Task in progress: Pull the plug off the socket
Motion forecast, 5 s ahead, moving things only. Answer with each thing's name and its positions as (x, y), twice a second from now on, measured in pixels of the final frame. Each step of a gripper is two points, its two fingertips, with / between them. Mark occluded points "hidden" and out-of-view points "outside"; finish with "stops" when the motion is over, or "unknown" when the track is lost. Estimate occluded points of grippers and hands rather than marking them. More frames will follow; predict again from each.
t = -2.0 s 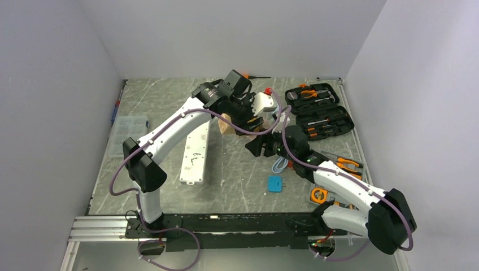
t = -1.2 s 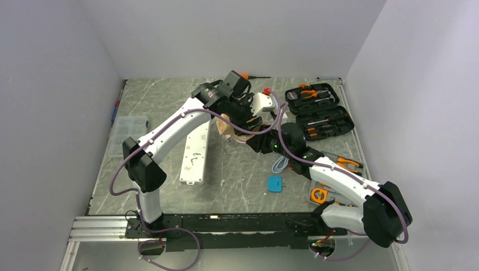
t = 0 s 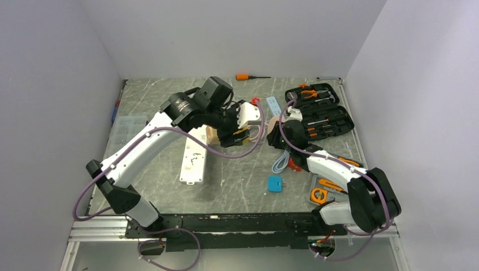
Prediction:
tan cube adapter: (216, 135) (216, 137) (219, 143) (225, 153) (233, 166) (238, 171) (235, 178) stops
yellow cube adapter: (238, 136) (239, 138) (242, 146) (245, 158) (248, 171) (253, 176) (252, 178) stops
round pink socket with cord: (274, 126) (271, 113) hidden hidden (272, 116) stops
robot's left gripper: (241, 126)/(242, 143) (242, 128)/(243, 146) (243, 141)/(243, 157) (248, 150)/(250, 164) (249, 168)/(253, 180) (256, 169)/(260, 181) (252, 171)/(258, 188) (237, 138)/(237, 164) (211, 148)/(208, 176) (203, 141)/(200, 171) (202, 142)/(199, 172)
robot's right gripper: (268, 136)/(274, 137) (258, 117)/(263, 119) (252, 121)/(268, 128) (272, 115)/(288, 124) (289, 118)/(306, 129) (291, 123)/(307, 135) (291, 122)/(308, 134) (259, 146)/(278, 146) (244, 169)/(258, 155) (243, 189)/(251, 170) (248, 190)/(256, 170)

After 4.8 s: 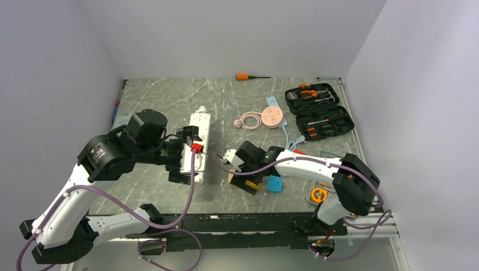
tan cube adapter: (235, 178) (235, 176) (236, 173) (235, 168) (232, 155) (227, 148) (223, 147) (220, 151) (217, 153) stops
yellow cube adapter: (251, 181) (251, 182) hidden hidden (240, 169) (236, 161) (233, 160) (230, 164) (227, 167) stops
robot's left gripper: (203, 142)/(199, 172) (201, 142)/(199, 172) (203, 141)/(201, 171) (205, 142)/(203, 172) (207, 143)/(203, 172) (214, 140)/(208, 168) (218, 147)/(209, 169) (226, 145)/(216, 164) (224, 149)/(216, 164) (224, 152)/(216, 164) (225, 153)/(218, 164)
robot's right gripper: (247, 190)/(255, 170) (245, 186)/(252, 173) (245, 193)/(255, 179) (244, 190)/(253, 180) (238, 182)/(247, 171) (233, 173)/(238, 163) (233, 174)/(238, 165) (233, 176)/(237, 167) (229, 182)/(234, 171) stops

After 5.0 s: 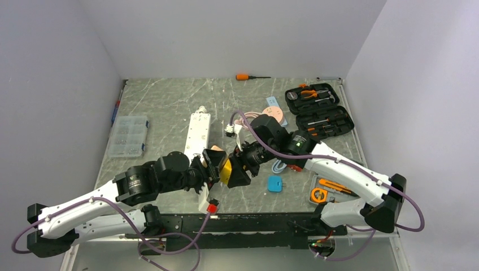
tan cube adapter: (216, 156) (216, 157) (212, 156) (209, 155) (210, 152) (216, 154) (216, 152) (207, 146) (195, 142) stops
yellow cube adapter: (228, 171) (226, 171) (225, 170) (225, 168) (224, 165) (228, 166) (234, 168) (243, 174) (246, 175) (259, 156) (264, 146)
robot's left gripper: (225, 153)/(218, 165) (224, 155)/(217, 166) (216, 153)/(208, 164) (217, 152)/(209, 163) (216, 148)/(209, 159) (224, 152)/(216, 162) (228, 150)/(221, 160) (229, 150)/(223, 161) (200, 137)/(193, 148) (200, 135)/(195, 148) (202, 137)/(197, 151)
robot's right gripper: (229, 184)/(234, 174) (229, 185)/(234, 174) (221, 182)/(231, 165) (212, 177)/(221, 161) (211, 177)/(216, 166) (219, 180)/(224, 169) (223, 179)/(230, 168) (229, 180)/(235, 168) (240, 191)/(248, 181) (254, 153)/(267, 152) (258, 147)/(271, 146)

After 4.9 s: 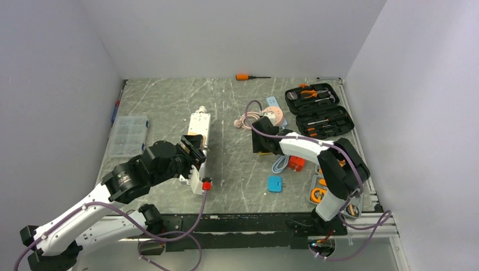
tan cube adapter: (195, 141) (200, 144) (214, 147) hidden hidden hidden (260, 166) stops
robot's left gripper: (202, 137)/(197, 150) (206, 140)/(201, 153) (219, 142)/(213, 157) (246, 149)/(240, 164) (257, 161)/(254, 174) (264, 161)/(265, 175) (262, 143)/(264, 164) (197, 97)/(210, 117) (194, 121)/(207, 140) (172, 117)/(188, 131) (160, 121)/(178, 134)
robot's right gripper: (257, 148)/(271, 147) (254, 144)/(274, 143) (256, 120)/(278, 122) (279, 120)/(301, 125) (302, 125)/(324, 134) (302, 128)/(325, 137) (303, 127)/(325, 136) (292, 126)/(314, 134) (268, 133)/(289, 137) (233, 136)/(253, 137) (202, 142)/(215, 145)

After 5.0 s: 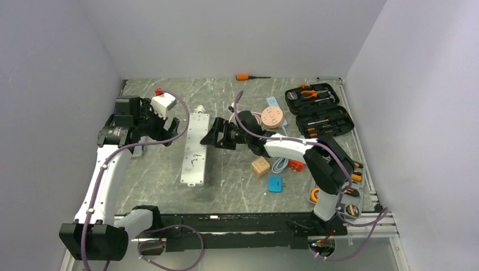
white power strip: (196, 149) (185, 149) (183, 149) (194, 149) (204, 150) (209, 150) (209, 150) (208, 151) (207, 153) (205, 149) (203, 143)
pink cube adapter: hidden hidden (194, 151) (203, 147) (212, 143) (216, 141) stops
white cube adapter: hidden hidden (199, 152) (210, 144) (221, 136) (226, 133) (226, 133) hidden hidden hidden hidden
robot's left gripper: (159, 121)/(177, 134) (142, 131)/(162, 140) (137, 134)/(157, 142) (134, 136)/(154, 144) (143, 142)/(161, 150) (182, 145)/(195, 154) (212, 147)/(227, 155) (182, 140)/(200, 144) (177, 146)/(194, 152) (185, 131)/(201, 135) (173, 123)/(189, 130)
robot's right gripper: (201, 142)/(214, 145) (191, 138)/(195, 139) (170, 143)/(176, 142) (181, 149)/(187, 146) (181, 149)/(200, 143) (215, 126)/(237, 125) (242, 129)/(263, 130) (232, 159)/(244, 157) (223, 165)/(234, 162) (199, 172)/(211, 166) (202, 156)/(220, 149)

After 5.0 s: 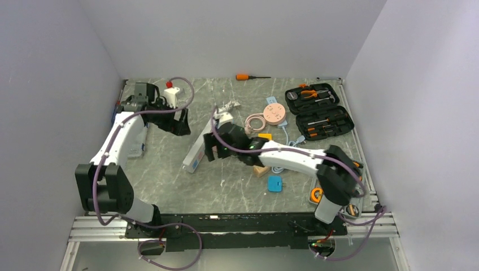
white power strip: (203, 143) (203, 143) (203, 142) (198, 140) (194, 142) (192, 143) (192, 143) (191, 143) stops
pink cube adapter: (216, 144) (217, 143) (216, 142) (212, 144) (207, 148) (205, 148) (205, 148) (204, 150) (204, 150) (205, 152) (213, 171)
white cube adapter: hidden hidden (230, 148) (225, 152) (220, 156) hidden (217, 158) (216, 158) (215, 157) (217, 161) (224, 178)
dark blue cube adapter: hidden hidden (224, 127) (221, 129) (216, 133) stops
dark green cube adapter: hidden hidden (236, 133) hidden hidden hidden hidden hidden hidden hidden (224, 141)
robot's left gripper: (175, 126)/(190, 133) (192, 150)/(205, 158) (194, 149)/(200, 153) (191, 149)/(196, 152) (185, 152)/(189, 155) (182, 152)/(187, 155) (182, 152)/(186, 156) (181, 153)/(185, 157) (180, 153)/(184, 157) stops
robot's right gripper: (205, 153)/(223, 146) (231, 146)/(249, 140) (232, 144)/(251, 138) (214, 150)/(231, 141) (208, 149)/(224, 137) (207, 154)/(222, 140) (196, 155)/(211, 141) (195, 153)/(208, 139) (195, 150)/(203, 141) (198, 154)/(207, 145) (205, 169)/(214, 159)

